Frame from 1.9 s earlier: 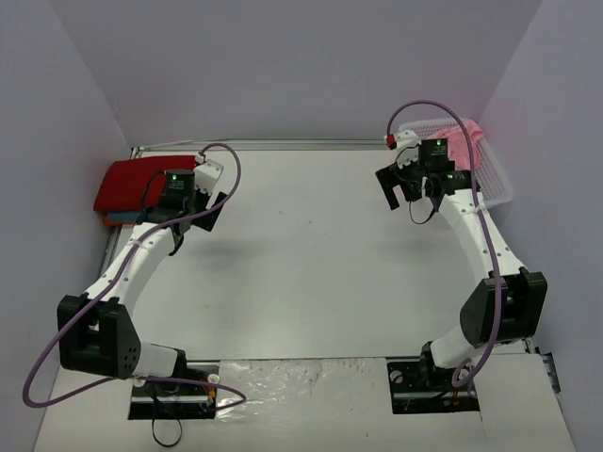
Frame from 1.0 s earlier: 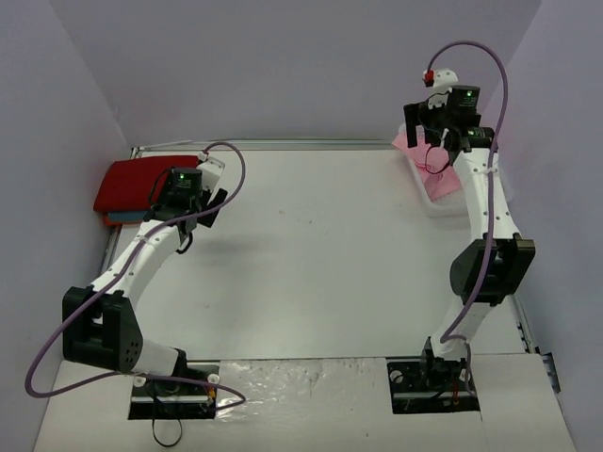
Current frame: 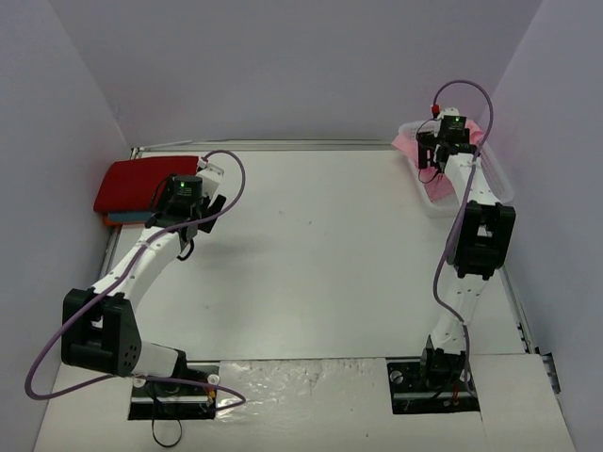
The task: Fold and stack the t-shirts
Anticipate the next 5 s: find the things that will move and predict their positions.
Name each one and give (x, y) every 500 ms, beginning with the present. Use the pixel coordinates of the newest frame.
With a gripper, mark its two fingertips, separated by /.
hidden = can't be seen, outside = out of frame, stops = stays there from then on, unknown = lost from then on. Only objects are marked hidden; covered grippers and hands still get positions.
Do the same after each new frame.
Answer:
pink t-shirt: (441, 158) (441, 158) (438, 159) (430, 154) (372, 202) (312, 258) (309, 259) stops
robot's left gripper: (170, 202)/(202, 215) (170, 204)/(203, 218) (172, 207)/(203, 221) (172, 207)/(204, 221) (171, 206)/(203, 220) (173, 210)/(205, 225) (186, 218)/(215, 234) (197, 222)/(225, 239) (200, 226)/(227, 243) (202, 229)/(229, 246) (207, 241)/(233, 259)
robot's right gripper: (426, 163)/(454, 160) (420, 169)/(436, 167) (420, 182)/(422, 182) (425, 149)/(427, 149) (330, 145)/(337, 135) (350, 191)/(374, 169) (343, 204)/(362, 187) (353, 212)/(368, 201) (363, 234)/(378, 225) (366, 249)/(379, 240) (368, 254)/(379, 247)

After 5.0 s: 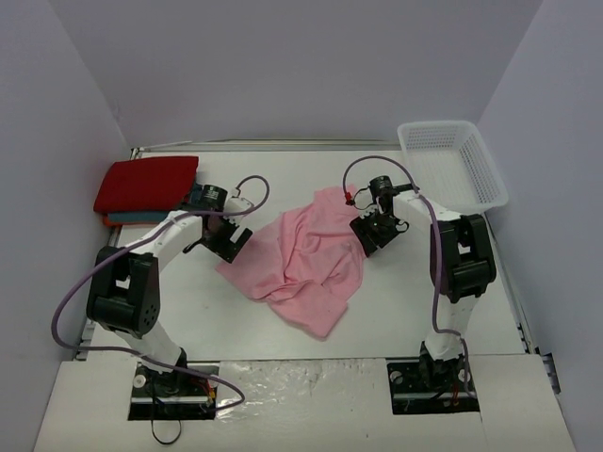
pink t-shirt: (305, 260) (305, 260) (305, 259) (305, 259) (305, 259) (306, 258) (310, 251) (309, 238) (308, 202) (306, 212) (299, 248)
robot's left gripper: (208, 242)/(233, 259) (218, 263)/(238, 280) (228, 271)/(230, 273) (228, 271)/(230, 273) (227, 271)/(228, 272) (225, 270)/(227, 272) (212, 241)/(214, 242) (195, 211)/(197, 213) (179, 181)/(182, 182) (181, 198)/(183, 200) (198, 240)/(214, 276)
robot's right gripper: (368, 254)/(379, 247) (368, 254)/(378, 247) (369, 256)/(378, 249) (369, 256)/(379, 249) (370, 255)/(376, 250) (372, 253)/(374, 252) (382, 217)/(384, 215) (394, 184)/(396, 182) (408, 145)/(411, 144) (427, 189)/(430, 187) (405, 243)/(429, 221)

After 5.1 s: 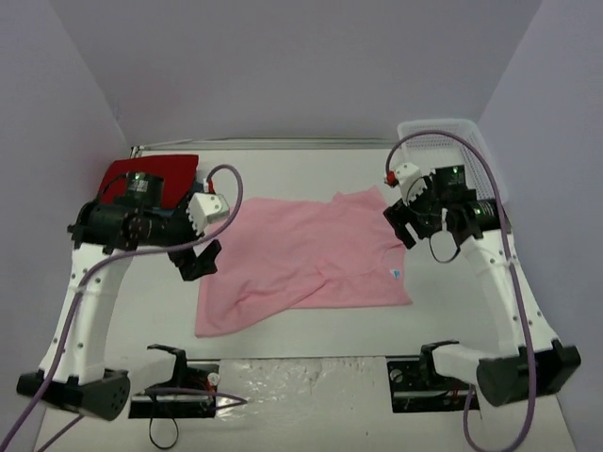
pink t-shirt: (296, 259) (296, 260) (296, 260) (296, 260) (296, 259) (297, 259) (297, 259) (296, 255) (297, 218) (302, 162) (296, 209)
robot's left gripper: (200, 238)/(217, 272) (208, 224)/(232, 240) (204, 211)/(228, 224) (201, 212)/(225, 224) (200, 213)/(224, 226) (205, 217)/(216, 220) (211, 219)/(222, 222) (215, 222)/(217, 222) (201, 178)/(203, 178) (168, 174)/(171, 175) (141, 170)/(144, 171)
robot's right gripper: (398, 236)/(420, 216) (375, 208)/(393, 195) (372, 211)/(386, 202) (373, 210)/(385, 203) (381, 210)/(383, 209) (381, 210)/(383, 209) (381, 210)/(383, 209) (381, 210)/(383, 209) (388, 173)/(390, 172) (426, 150)/(429, 148) (448, 139)/(452, 138)

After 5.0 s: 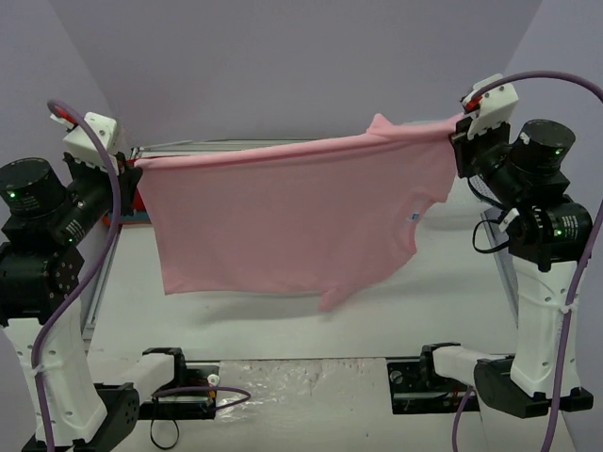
pink t-shirt: (296, 212) (300, 223) (300, 244) (300, 245) (300, 245) (300, 245) (300, 244) (302, 243) (303, 239) (308, 229) (313, 221)
robot's left gripper: (139, 167)/(143, 168) (175, 153)/(177, 154) (197, 184)/(225, 193) (181, 181)/(215, 195) (193, 203)/(221, 215) (198, 202)/(227, 214) (209, 207)/(225, 214) (221, 214)/(223, 215) (225, 207)/(227, 208) (235, 197)/(236, 197) (247, 191)/(249, 192)
robot's right gripper: (450, 135)/(454, 133) (408, 133)/(410, 132) (378, 170)/(401, 159) (382, 186)/(392, 181) (378, 196)/(380, 195) (358, 200)/(360, 199) (353, 205)/(354, 204) (354, 202)/(356, 201) (356, 200)/(358, 199) (362, 191)/(364, 190) (365, 181)/(367, 180)

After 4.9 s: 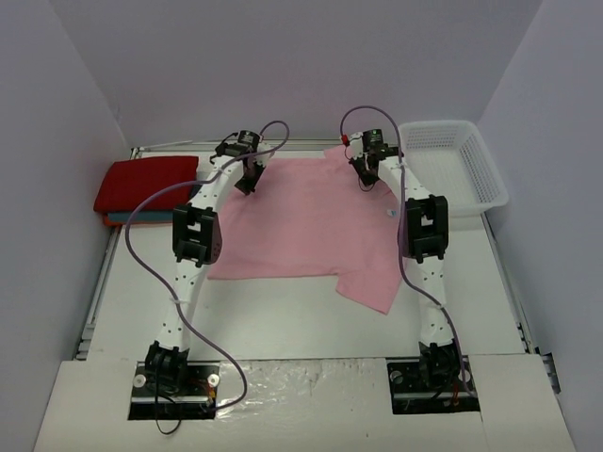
robot's left gripper: (246, 194)/(248, 195) (237, 169)/(246, 174) (205, 172)/(231, 194) (195, 257)/(210, 283) (202, 263)/(215, 287) (208, 258)/(218, 277) (209, 264)/(215, 274) (212, 272)/(213, 274) (215, 270)/(216, 272) stops
robot's right gripper: (366, 184)/(368, 183) (358, 181)/(360, 180) (368, 174)/(385, 162) (380, 245)/(396, 231) (388, 244)/(405, 233) (389, 245)/(407, 234) (390, 244)/(407, 234) (390, 246)/(407, 235) (393, 256)/(410, 242) (390, 282)/(399, 262) (402, 300)/(403, 283)

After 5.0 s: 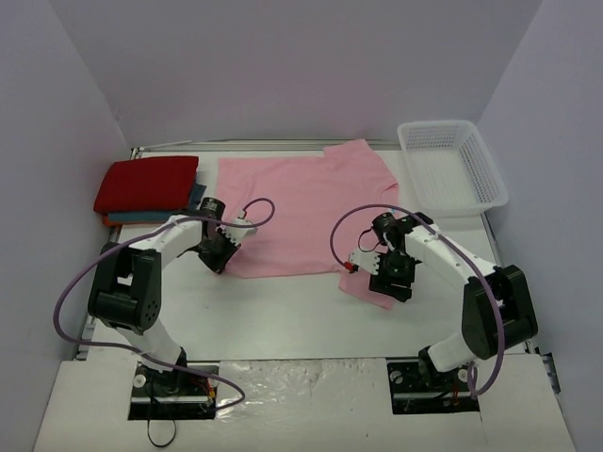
robot's left gripper: (219, 271)/(220, 272) (215, 271)/(217, 272) (216, 272)/(217, 273) (216, 272)/(218, 273) (216, 271)/(218, 272) (213, 260)/(214, 261) (207, 276)/(208, 277) (204, 273)/(206, 275) (205, 264)/(206, 266) (205, 249)/(206, 250) (209, 244)/(210, 245)
robot's right gripper: (402, 300)/(403, 283) (390, 310)/(388, 293) (385, 313)/(384, 297) (387, 305)/(387, 297) (383, 303)/(383, 300) (381, 301)/(381, 299) (386, 305)/(386, 302) (382, 284)/(383, 282) (386, 256)/(387, 253) (379, 234)/(380, 232) (377, 227)/(377, 225)

